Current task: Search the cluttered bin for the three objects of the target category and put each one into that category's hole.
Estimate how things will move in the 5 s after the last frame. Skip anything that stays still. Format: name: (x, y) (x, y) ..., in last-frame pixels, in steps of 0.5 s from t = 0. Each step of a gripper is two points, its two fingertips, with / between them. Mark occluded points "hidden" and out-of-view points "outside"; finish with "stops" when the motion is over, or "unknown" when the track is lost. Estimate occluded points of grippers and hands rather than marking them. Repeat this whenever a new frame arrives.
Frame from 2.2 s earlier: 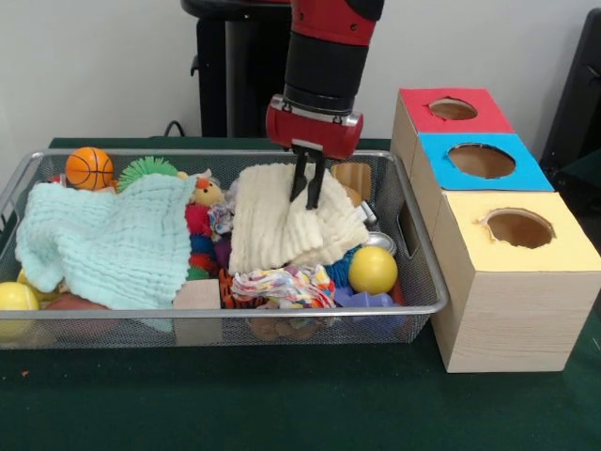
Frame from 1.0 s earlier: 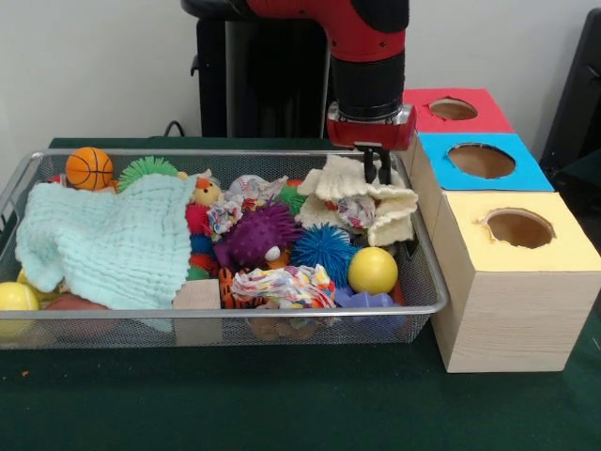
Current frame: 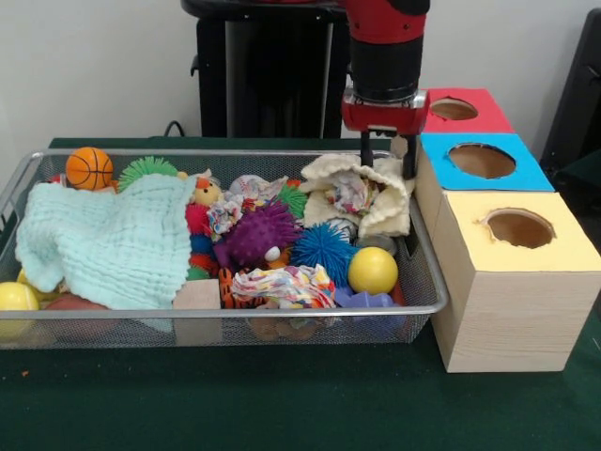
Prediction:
gripper: (399, 178)/(369, 175) (415, 130)/(382, 127) (401, 103)/(367, 94) (312, 99)/(275, 80) (206, 84)/(170, 60) (121, 97)/(87, 71) (111, 180)/(80, 161) (165, 231)/(133, 218) (158, 231)/(126, 216) (134, 227)/(104, 210) (110, 240)/(83, 223)

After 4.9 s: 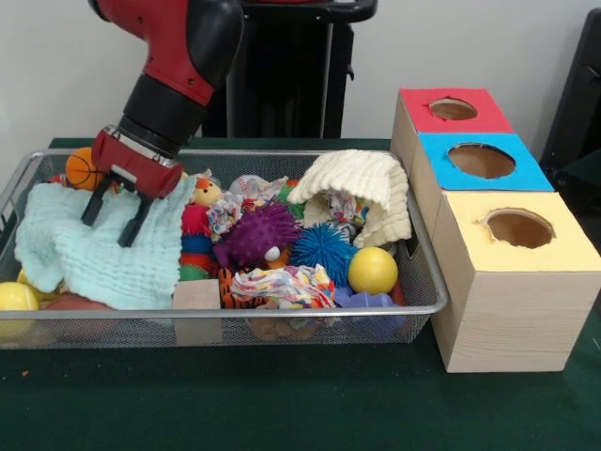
mint green cloth: (106, 241) (101, 241) (97, 241) (124, 239) (193, 238) (205, 237) (225, 231) stops
gripper: (112, 239)/(85, 223) (99, 248)/(75, 234) (96, 248)/(96, 248) (139, 214)/(139, 214) (210, 180)/(210, 180) (251, 202)/(251, 202) (300, 205)/(268, 203) (327, 182)/(293, 179) (340, 140)/(305, 134) (274, 137)/(240, 126) (187, 151)/(155, 137)

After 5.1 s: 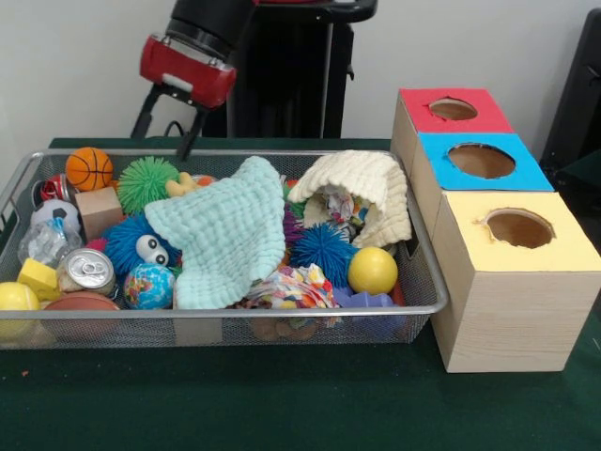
crushed clear plastic bottle: (49, 245) (49, 245) (49, 245) (47, 248) (42, 252) (39, 250) (38, 250) (35, 255) (35, 260) stops
gripper: (166, 154)/(134, 139) (105, 161)/(73, 144) (70, 194)/(38, 177) (68, 230)/(38, 215) (70, 239)/(40, 225) (70, 238)/(39, 225) (68, 237)/(36, 225) (65, 236)/(32, 224) (54, 260)/(16, 248) (67, 282)/(29, 272) (77, 268)/(39, 257)

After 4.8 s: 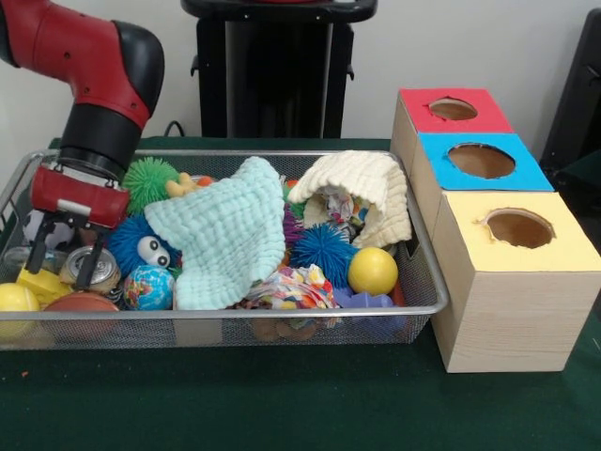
gripper: (69, 283)/(31, 272) (91, 237)/(49, 223) (62, 150)/(13, 128) (12, 199)/outside (50, 234)/(26, 220) (68, 245)/(44, 232) (84, 256)/(61, 243) (79, 255)/(55, 243) (75, 254)/(51, 242) (66, 255)/(42, 243) (49, 262)/(23, 250)

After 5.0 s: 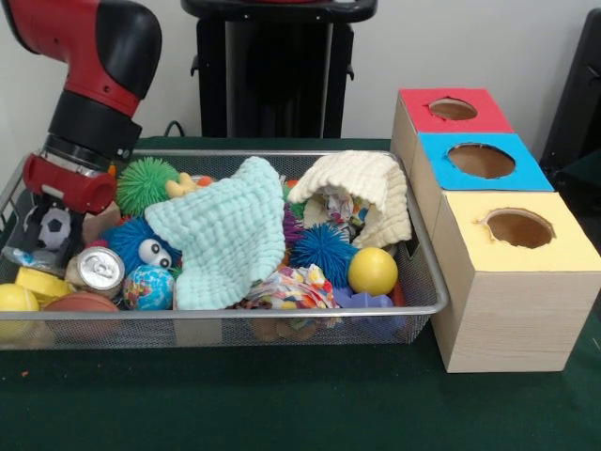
crushed clear plastic bottle: (33, 261) (37, 263) (36, 265) (35, 270) (36, 273) (40, 275) (60, 277) (72, 280) (84, 286) (88, 287) (89, 277)
crushed gold can: (95, 273) (93, 273) (93, 274) (93, 275) (94, 275) (100, 276) (120, 280) (128, 285) (128, 293) (129, 296) (144, 293)
yellow block: (41, 286) (43, 287) (43, 287) (42, 290) (42, 291) (44, 291) (53, 292) (55, 292) (51, 291) (49, 290) (61, 284)
gripper: (49, 262)/(23, 250) (52, 266)/(26, 254) (52, 269)/(25, 257) (55, 275)/(25, 269) (55, 276)/(27, 272) (56, 274)/(30, 272) (79, 276)/(49, 272) (102, 283)/(68, 278) (84, 285)/(82, 284) (82, 285)/(82, 285) (84, 273)/(84, 273)

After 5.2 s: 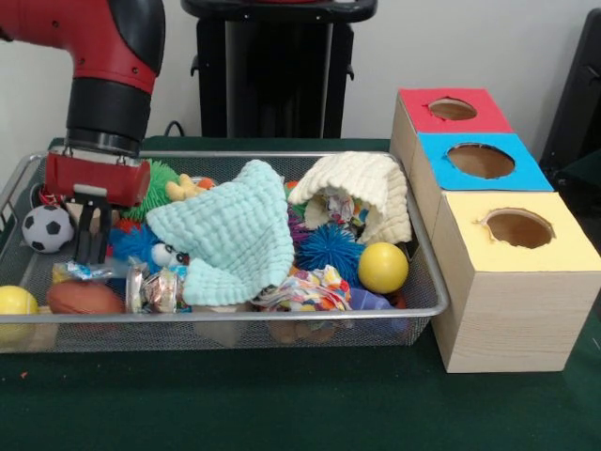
crushed clear plastic bottle: (90, 272) (73, 266) (73, 267) (73, 267) (73, 267) (73, 267) (77, 268) (82, 269) (64, 265) (39, 264) (39, 264)
crushed gold can: (153, 291) (124, 299) stops
yellow block: (68, 280) (68, 277) (68, 277) (68, 277) (68, 277) (68, 277) (75, 273) (85, 267) (76, 261) (60, 258) (60, 258)
gripper: (81, 263)/(81, 263) (76, 239)/(76, 239) (55, 216)/(55, 216) (65, 230)/(26, 221) (77, 224)/(41, 215) (65, 224)/(32, 216) (75, 248)/(47, 241) (84, 252)/(59, 246) (84, 237)/(60, 232) (71, 225)/(50, 220) (84, 230)/(63, 228)

